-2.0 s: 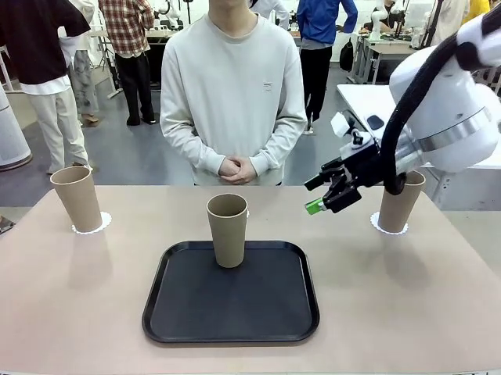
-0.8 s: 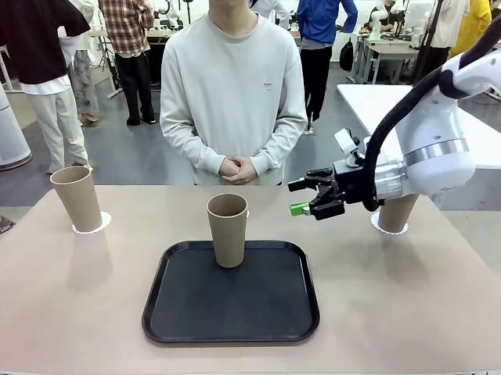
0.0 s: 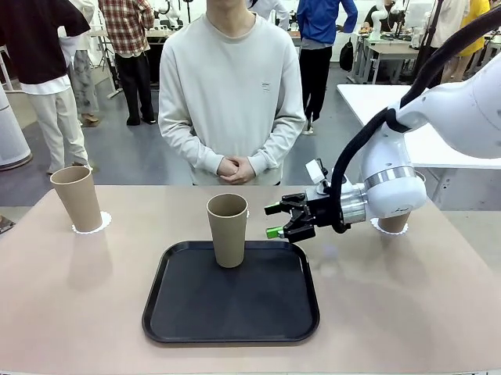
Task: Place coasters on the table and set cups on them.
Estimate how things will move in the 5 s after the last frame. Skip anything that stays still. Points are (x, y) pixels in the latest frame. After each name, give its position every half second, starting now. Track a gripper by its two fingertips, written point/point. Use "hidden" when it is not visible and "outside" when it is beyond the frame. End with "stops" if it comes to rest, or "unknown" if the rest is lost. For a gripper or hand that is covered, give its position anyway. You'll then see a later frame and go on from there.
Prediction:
brown paper cup: (228, 230) (228, 230) (228, 230) (228, 230) (228, 230) (228, 230) (226, 229) (224, 229) (223, 230) (222, 227) (217, 204)
robot's right gripper: (266, 212)/(267, 233) (251, 215)/(252, 236) (249, 216)/(250, 236) (249, 216)/(250, 236) (245, 219)/(247, 240) (243, 225)/(245, 248) (230, 229)/(234, 252) (222, 230)/(227, 253) (213, 232)/(218, 250) (211, 237)/(214, 244) (206, 201)/(210, 222)

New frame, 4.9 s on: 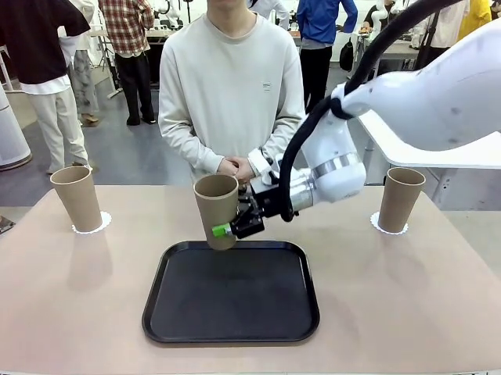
brown paper cup: (218, 211) (216, 177) (222, 172) (238, 167) (240, 166) (236, 166) (235, 173) (233, 180) (231, 185) stops
robot's right gripper: (207, 211)/(212, 232) (207, 178)/(209, 198) (211, 174)/(213, 194) (241, 165)/(241, 179) (227, 165)/(227, 179) (227, 166)/(228, 179) (225, 176)/(226, 190) (226, 177)/(226, 191) (224, 185)/(224, 198) stops

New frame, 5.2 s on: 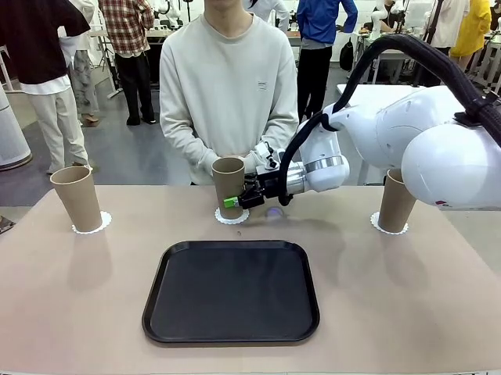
robot's right gripper: (224, 188)/(225, 202) (229, 189)/(230, 203) (238, 187)/(239, 201) (254, 187)/(254, 200) (279, 169)/(271, 180) (293, 154)/(274, 163) (299, 159)/(278, 168) (298, 158)/(278, 167) (298, 158)/(278, 167) (371, 164)/(343, 178) (454, 182)/(420, 186)

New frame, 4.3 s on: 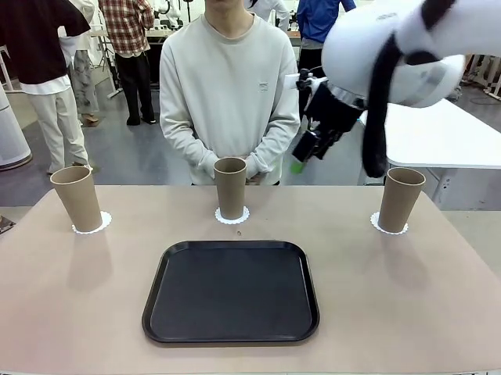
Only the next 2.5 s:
robot's right gripper: (323, 157)/(299, 170) (443, 180)/(410, 187) (451, 183)/(419, 185) (492, 206)/(481, 180) (486, 223)/(491, 191) (491, 225)/(495, 192)

